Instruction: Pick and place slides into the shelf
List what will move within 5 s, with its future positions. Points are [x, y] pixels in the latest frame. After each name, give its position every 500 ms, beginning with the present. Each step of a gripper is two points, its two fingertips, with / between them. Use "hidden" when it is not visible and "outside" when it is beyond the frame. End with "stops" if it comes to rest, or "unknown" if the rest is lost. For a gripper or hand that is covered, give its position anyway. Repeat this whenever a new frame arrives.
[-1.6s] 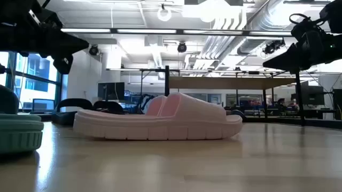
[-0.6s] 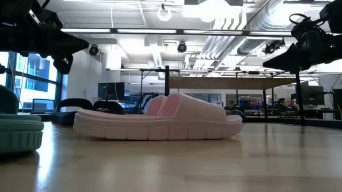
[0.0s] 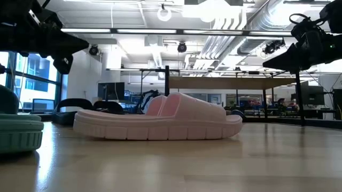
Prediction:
robot's left gripper: [89, 45]/[89, 45] [89, 45]/[89, 45] [89, 45]/[89, 45] [89, 45]/[89, 45] [89, 45]/[89, 45] [89, 45]/[89, 45] [89, 34]/[89, 34] outside outside outside [96, 23]/[96, 23]
robot's right gripper: [263, 65]/[263, 65] [263, 65]/[263, 65] [263, 65]/[263, 65] [263, 64]/[263, 64] [261, 44]/[261, 44] outside outside outside outside outside outside

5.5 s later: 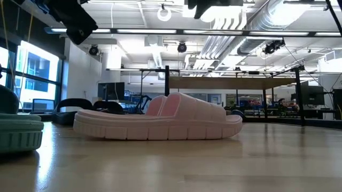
pink slide sandal: [160, 121] [160, 121] [160, 121] [160, 121] [161, 121] [168, 121] [197, 121] [209, 121] [209, 121] [209, 121] [213, 121]
robot's left gripper: [98, 29]/[96, 26] [100, 37]/[96, 27] stops
robot's right gripper: [190, 11]/[196, 18] [180, 35]/[189, 41] [173, 79]/[185, 82] [173, 84]/[185, 86] [166, 91]/[180, 93] [183, 101]/[195, 101] [216, 97]/[221, 94] [216, 98]/[219, 95] [217, 98]/[224, 92] [213, 108]/[220, 99] [213, 109]/[219, 101]

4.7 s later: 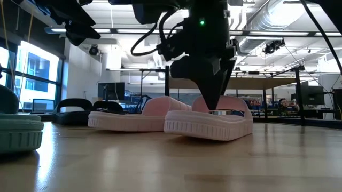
pink slide sandal: [209, 121] [216, 121] [223, 121] [227, 99] [229, 44] hidden [247, 1] [242, 2] [253, 43] [255, 53] [257, 64]
robot's right gripper: [213, 110]/[220, 100] [219, 112]/[223, 104] [242, 122]/[245, 113] [242, 112]/[242, 112] [234, 54]/[234, 54] outside outside outside [246, 44]/[246, 44] [247, 59]/[247, 59] [250, 58]/[250, 58]

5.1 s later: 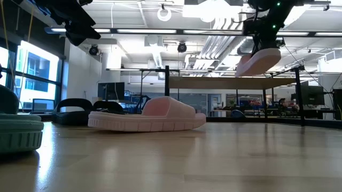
pink slide sandal: [259, 63] [266, 68] [268, 70] stops
robot's right gripper: [252, 56]/[252, 56] [256, 58]/[256, 58] [258, 64]/[258, 64] [259, 65]/[259, 65] [259, 66]/[258, 64] [258, 66]/[257, 63] [266, 62]/[266, 58] outside/[261, 0] outside outside [152, 6]/[158, 10]

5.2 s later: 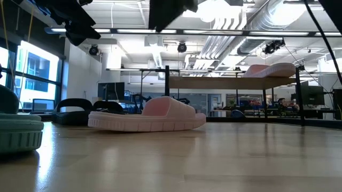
pink slide sandal: [150, 117] [150, 117] [150, 117] [153, 117] [158, 117] [165, 116] [167, 94] [173, 22] hidden [235, 4] [244, 28]
robot's right gripper: [151, 34]/[156, 36] [165, 88]/[170, 86] [153, 89]/[164, 86] [157, 100]/[166, 96] [173, 109]/[179, 104] [183, 107]/[185, 103] [183, 95]/[183, 95] outside outside outside [241, 35]/[241, 35]

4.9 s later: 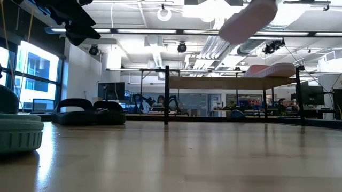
pink slide sandal: [248, 21] [228, 59] [234, 65] [239, 68] [241, 69] [244, 70] stops
robot's right gripper: [244, 24]/[244, 24] [227, 58]/[227, 58] [232, 64]/[232, 64] [236, 66]/[236, 66] [238, 68]/[238, 68] [238, 70]/[238, 68] [238, 71]/[238, 67] [239, 71]/[239, 67] [242, 62]/[243, 59] [249, 6]/[248, 12] outside

